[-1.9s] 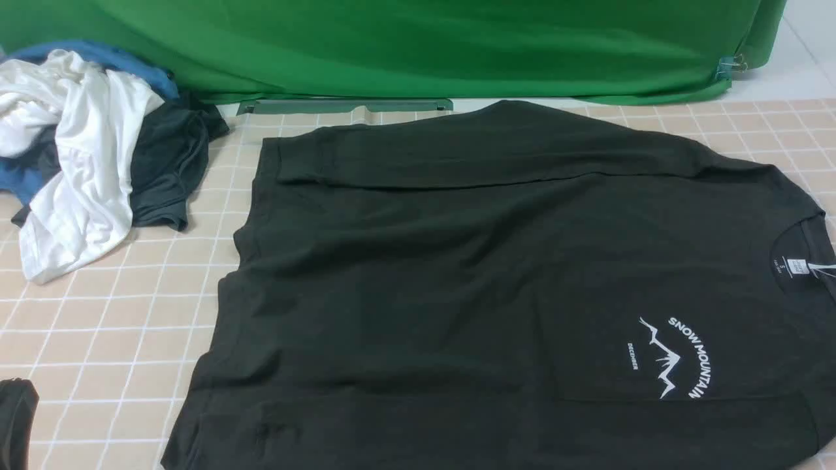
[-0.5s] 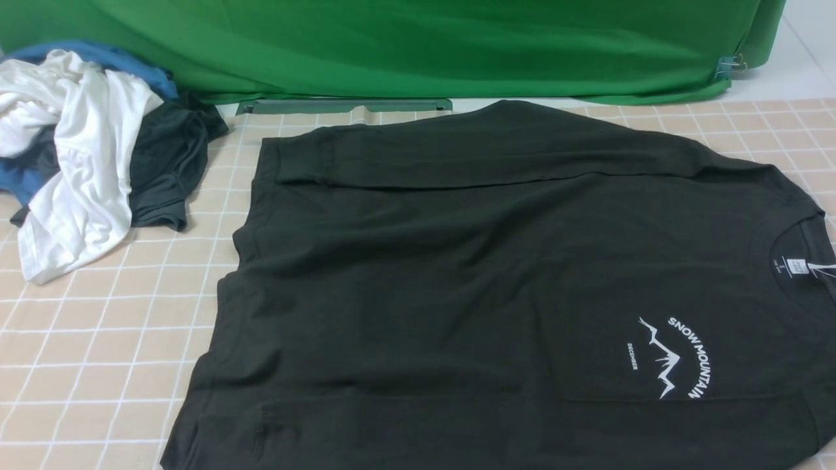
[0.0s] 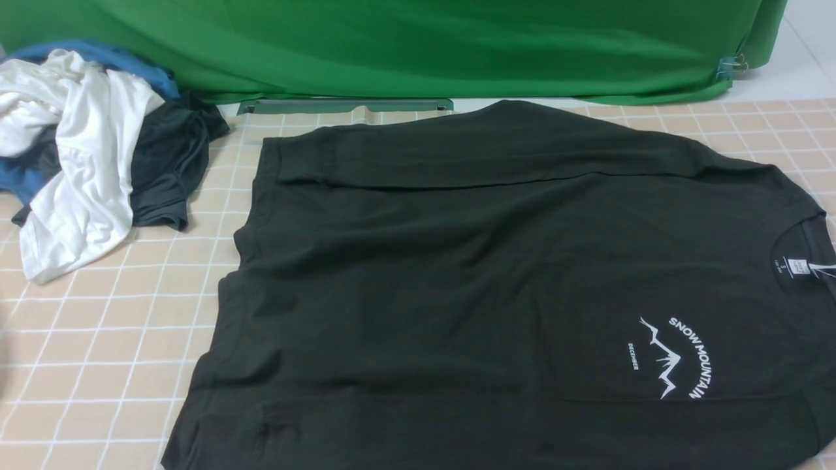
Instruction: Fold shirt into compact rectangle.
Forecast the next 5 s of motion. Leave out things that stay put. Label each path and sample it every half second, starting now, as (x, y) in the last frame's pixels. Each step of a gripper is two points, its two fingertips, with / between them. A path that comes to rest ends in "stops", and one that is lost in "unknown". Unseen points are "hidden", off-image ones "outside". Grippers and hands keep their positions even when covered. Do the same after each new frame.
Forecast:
robot's left gripper: outside (187, 417)/(189, 417) (193, 420)/(229, 431) (223, 429)/(234, 432) (233, 346)/(237, 347) (242, 199)/(246, 200) (246, 171)/(259, 177) (211, 114)/(233, 118) (274, 152)/(292, 151) (284, 172)/(314, 171) (308, 169)/(311, 168)
robot's right gripper: outside outside (798, 302)/(803, 301) (799, 285)/(803, 285) (800, 276)/(806, 275) (800, 272)/(806, 271) (783, 311)/(795, 308) (762, 326)/(790, 320) (761, 316)/(789, 309) stops

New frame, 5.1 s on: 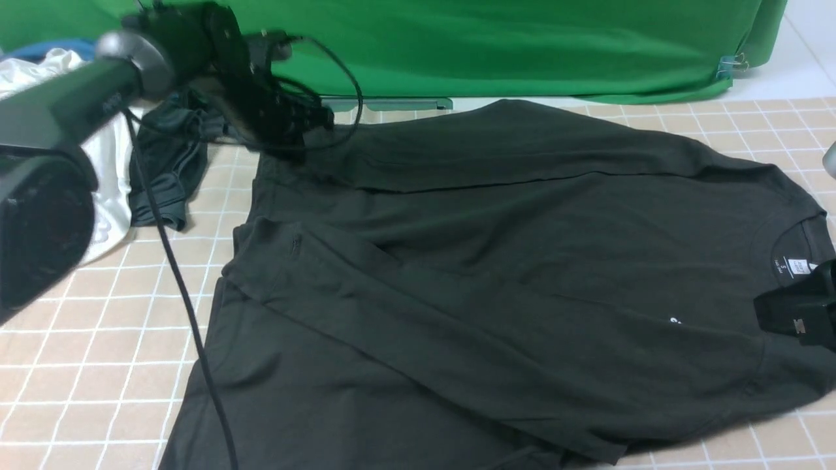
black long-sleeve shirt: (504, 292) (504, 296) (504, 299) (504, 299) (504, 300) (502, 301) (500, 303) (498, 305) (499, 287) (506, 236) (508, 201)
robot's left gripper: (306, 159)/(309, 159) (278, 126)/(281, 126) (272, 249)/(276, 249) (249, 268)/(287, 270) (165, 440)/(213, 442) (195, 461)/(216, 462) (158, 453)/(163, 454) (154, 445)/(159, 445) (166, 368)/(171, 368) (228, 158)/(232, 157) (254, 98)/(257, 97)
robot's right gripper: (760, 309)/(788, 303) (759, 300)/(787, 294) (759, 291)/(787, 285) (775, 296)/(796, 290) (767, 293)/(783, 288) (759, 296)/(776, 292) (701, 429)/(744, 401) (656, 466)/(693, 422) (693, 430)/(696, 424) (679, 247)/(684, 242) (648, 130)/(653, 126)

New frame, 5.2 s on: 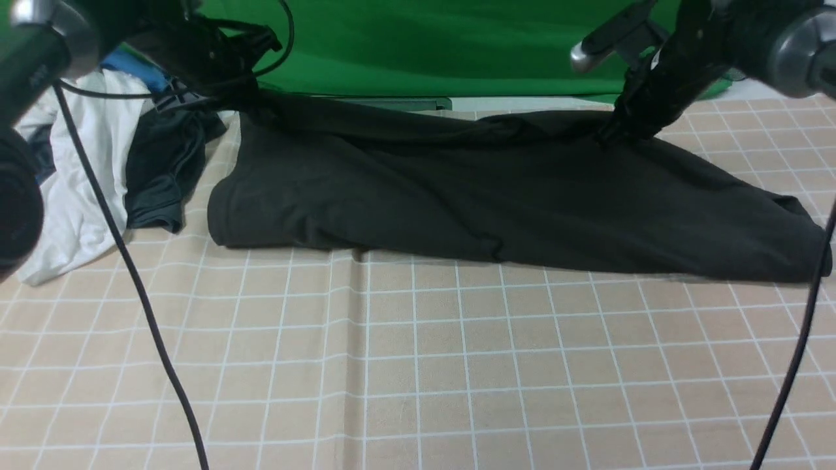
black long-sleeve shirt: (507, 193) (509, 197) (509, 197) (510, 197) (511, 197) (509, 197) (489, 259) (467, 351) (460, 386) stops
robot's left gripper: (266, 108)/(269, 106) (244, 117)/(273, 108) (235, 210)/(239, 210) (212, 214)/(272, 216) (267, 246)/(279, 246) (263, 232)/(269, 232) (219, 211)/(226, 211) (117, 440)/(126, 440) (60, 407)/(131, 408) (262, 354)/(264, 354) (255, 289)/(257, 289)
robot's right gripper: (625, 130)/(630, 127) (646, 95)/(669, 82) (821, 141)/(824, 141) (835, 149)/outside (831, 201)/outside (779, 259)/(833, 265) (832, 248)/outside outside outside (803, 352)/(808, 352) (757, 338)/(795, 328)

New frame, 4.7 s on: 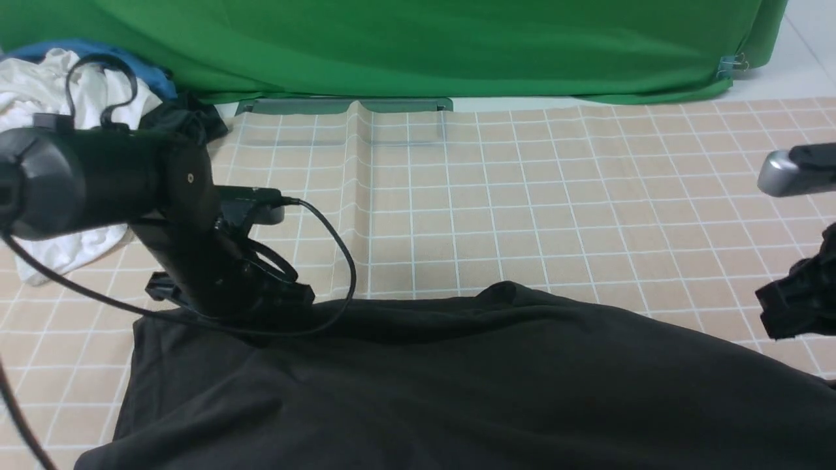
black long-sleeve shirt: (460, 386) (460, 385) (462, 383) (465, 381) (465, 381) (465, 381) (492, 380) (502, 380) (481, 380) (402, 377) (367, 381)
robot's left gripper: (265, 337)/(267, 338) (267, 285)/(269, 285) (308, 365)/(310, 366) (303, 371)/(304, 372) (293, 358)/(294, 358) (274, 395)/(276, 396) (275, 386)/(277, 386) (254, 448)/(256, 449) (209, 384)/(211, 384) (47, 343)/(50, 343) (68, 345)/(70, 345)
robot's right gripper: (769, 322)/(774, 321) (733, 361)/(780, 349) (741, 355)/(746, 353) (758, 319)/(765, 315) outside (821, 392)/outside outside outside (731, 283)/(743, 283) (396, 288)/(407, 284) (205, 374)/(227, 364)

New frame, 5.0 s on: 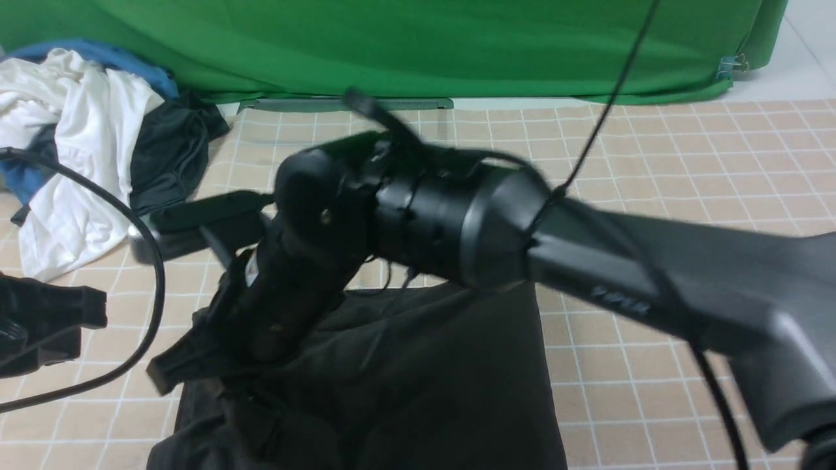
robot's left gripper: (68, 345)/(70, 345) (83, 347)/(85, 346) (244, 383)/(246, 383) (216, 462)/(218, 462) (187, 408)/(189, 408) (145, 399)/(148, 398) (144, 405)/(146, 405) (181, 393)/(183, 393) (221, 437)/(223, 437) (189, 403)/(191, 403) (155, 362)/(158, 362)
robot's right gripper: (205, 374)/(227, 364) (276, 299)/(306, 271) (356, 306)/(374, 273) (348, 323)/(366, 287) (313, 352)/(329, 305) (330, 362)/(332, 353) (316, 322)/(318, 318) (323, 306)/(338, 268) (476, 188)/(479, 186) (479, 292)/(530, 267) (475, 305)/(486, 300)

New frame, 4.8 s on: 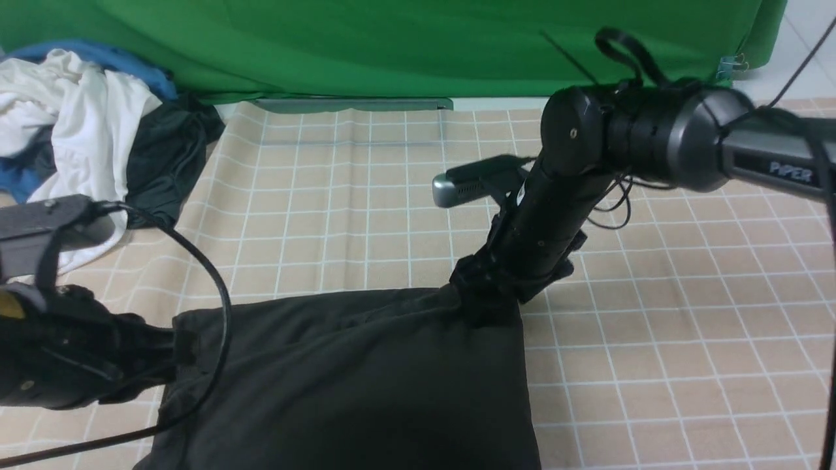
black long-sleeve shirt: (354, 383) (402, 354) (444, 329) stops
robot's left gripper: (167, 370)/(169, 370) (157, 365)/(160, 365) (171, 361)/(173, 360) (165, 365)/(167, 365) (67, 344)/(70, 345) outside outside outside (36, 396)/(38, 396) stops
robot's right gripper: (464, 314)/(511, 296) (514, 240)/(527, 237) (580, 220)/(612, 209) outside outside outside outside outside outside outside outside

